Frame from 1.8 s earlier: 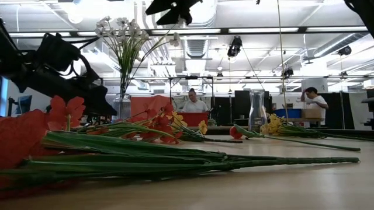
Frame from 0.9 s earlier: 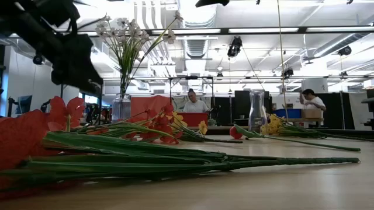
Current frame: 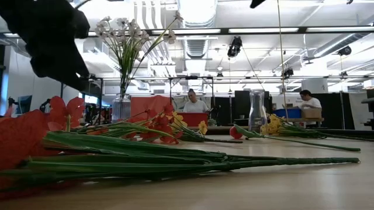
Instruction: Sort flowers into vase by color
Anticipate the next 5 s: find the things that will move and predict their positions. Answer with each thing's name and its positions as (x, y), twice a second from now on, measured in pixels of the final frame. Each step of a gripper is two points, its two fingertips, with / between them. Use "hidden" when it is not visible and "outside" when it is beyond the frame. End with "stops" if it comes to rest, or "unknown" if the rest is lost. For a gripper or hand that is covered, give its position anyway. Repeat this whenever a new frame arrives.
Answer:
bunch of small red flowers: (131, 127) (131, 127) (131, 127) (137, 86) (143, 46) (149, 6) (164, 15) (178, 25) (189, 31) (236, 23) (256, 23)
robot's left gripper: (83, 89)/(86, 77) (66, 125)/(65, 134) (63, 142)/(63, 147) (81, 87)/(81, 87) outside outside outside (200, 10)/(200, 10) (200, 11)/(201, 10) (176, 21)/(179, 12) (166, 14)/(169, 6)
robot's right gripper: outside/(252, 8) outside outside outside outside/(265, 12) outside/(216, 20) outside/(194, 12) outside outside (224, 27)/(224, 27) (249, 17)/(249, 17)

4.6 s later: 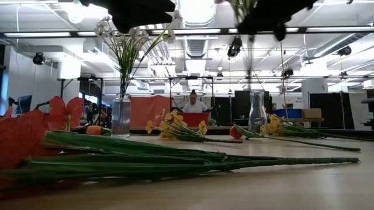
bunch of small red flowers: (248, 20) (258, 24) (260, 27) (259, 31) (259, 35) (258, 42) (258, 54) (258, 60) (255, 60) (251, 60) (250, 60)
robot's left gripper: (171, 19)/(174, 10) (166, 16)/(168, 9) (164, 18)/(168, 12) (164, 19)/(168, 13) (164, 20)/(167, 14) (164, 20)/(167, 14) (163, 20)/(167, 14) (163, 22)/(166, 16) (160, 26)/(163, 20) (157, 24)/(160, 18) (155, 21)/(158, 15)
robot's right gripper: (236, 31)/(236, 31) (251, 20)/(251, 20) (252, 31)/(253, 31) (249, 30)/(249, 30) (250, 35)/(250, 35) (247, 35)/(253, 36) (250, 39)/(262, 42) (258, 34)/(272, 40) (271, 20)/(286, 28) outside/(295, 7) (304, 26)/(317, 39)

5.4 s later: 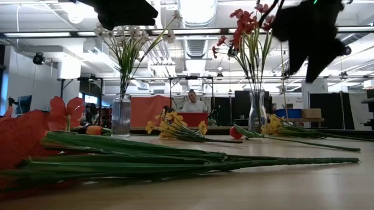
red-orange tulip: (280, 138) (280, 138) (279, 138) (269, 138) (248, 67) (250, 3) hidden hidden (238, 16) (260, 18) (276, 22)
robot's left gripper: (154, 22)/(157, 16) (156, 26)/(158, 21) (156, 25)/(158, 22) (158, 23)/(158, 19) outside outside (245, 1)/outside (240, 10)/(240, 10) (234, 24)/(234, 24) (224, 25)/(229, 19) (222, 25)/(227, 19)
robot's right gripper: (293, 74)/(308, 83) (254, 126)/(269, 122) (249, 144)/(264, 138) (253, 143)/(253, 143) (238, 73)/(238, 73) outside outside outside outside (261, 21)/(261, 21) (273, 22)/(273, 22)

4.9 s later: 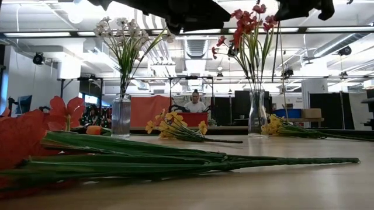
red-orange tulip: (278, 20) (268, 29) (262, 40) (262, 50) (264, 58) (266, 64) (267, 68) stops
robot's left gripper: (222, 25)/(228, 19) (220, 28)/(226, 23) (216, 35)/(222, 32) (216, 36)/(222, 33) (215, 37)/(222, 34) (214, 39)/(221, 36) (191, 54)/(192, 53) (136, 41)/(126, 32) (100, 21)/outside (81, 12)/outside (87, 8)/outside
robot's right gripper: (273, 21)/(273, 21) (264, 23)/(264, 23) (259, 31)/(259, 31) (257, 35)/(257, 35) (254, 35)/(260, 35) (256, 30)/(269, 31) (261, 25)/(276, 30) (281, 24)/(295, 32) (308, 30)/(324, 38) (360, 20)/(345, 47) (291, 75)/(264, 90)

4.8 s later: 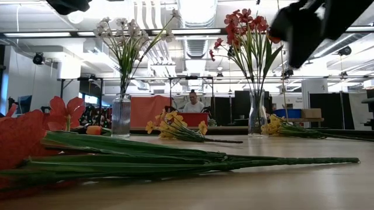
red flower bunch with long leaves: (129, 153) (129, 153) (129, 153) (129, 133) (149, 84) (200, 33) (236, 3) (246, 4) (252, 17) (256, 30) (256, 41)
robot's left gripper: (86, 8)/outside (86, 8)/outside (85, 9)/outside (96, 9)/outside (106, 11)/outside (127, 3)/outside (154, 13)/(148, 11) (154, 18)/(150, 17) (153, 19)/(149, 18) (152, 22)/(148, 20) (152, 22)/(148, 20)
robot's right gripper: (325, 39)/(295, 66) (202, 92)/(195, 100) (131, 146)/(141, 138) (144, 172)/(145, 168) (202, 48)/(201, 49) outside outside outside (253, 13)/(253, 13) (255, 24)/(255, 24) (254, 29)/(254, 29)

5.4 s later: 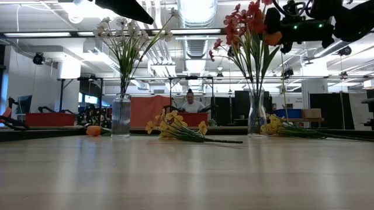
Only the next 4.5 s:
red flower bunch with long leaves: (256, 50) (254, 55) (252, 60) (251, 64) (250, 68) stops
robot's left gripper: (152, 22)/(148, 20) (152, 22)/(148, 20) (152, 22)/(148, 20) (152, 22)/(148, 20) (152, 22)/(148, 20) (151, 23)/(148, 20) (151, 7)/(148, 2) outside outside outside
robot's right gripper: (252, 34)/(252, 35) (250, 34)/(253, 37) (249, 33)/(254, 38) (249, 38)/(256, 46) (255, 35)/(263, 43) (278, 30)/(288, 37) (302, 42)/(315, 48) (308, 66)/(320, 72) (312, 97)/(324, 101) (318, 125)/(329, 122)

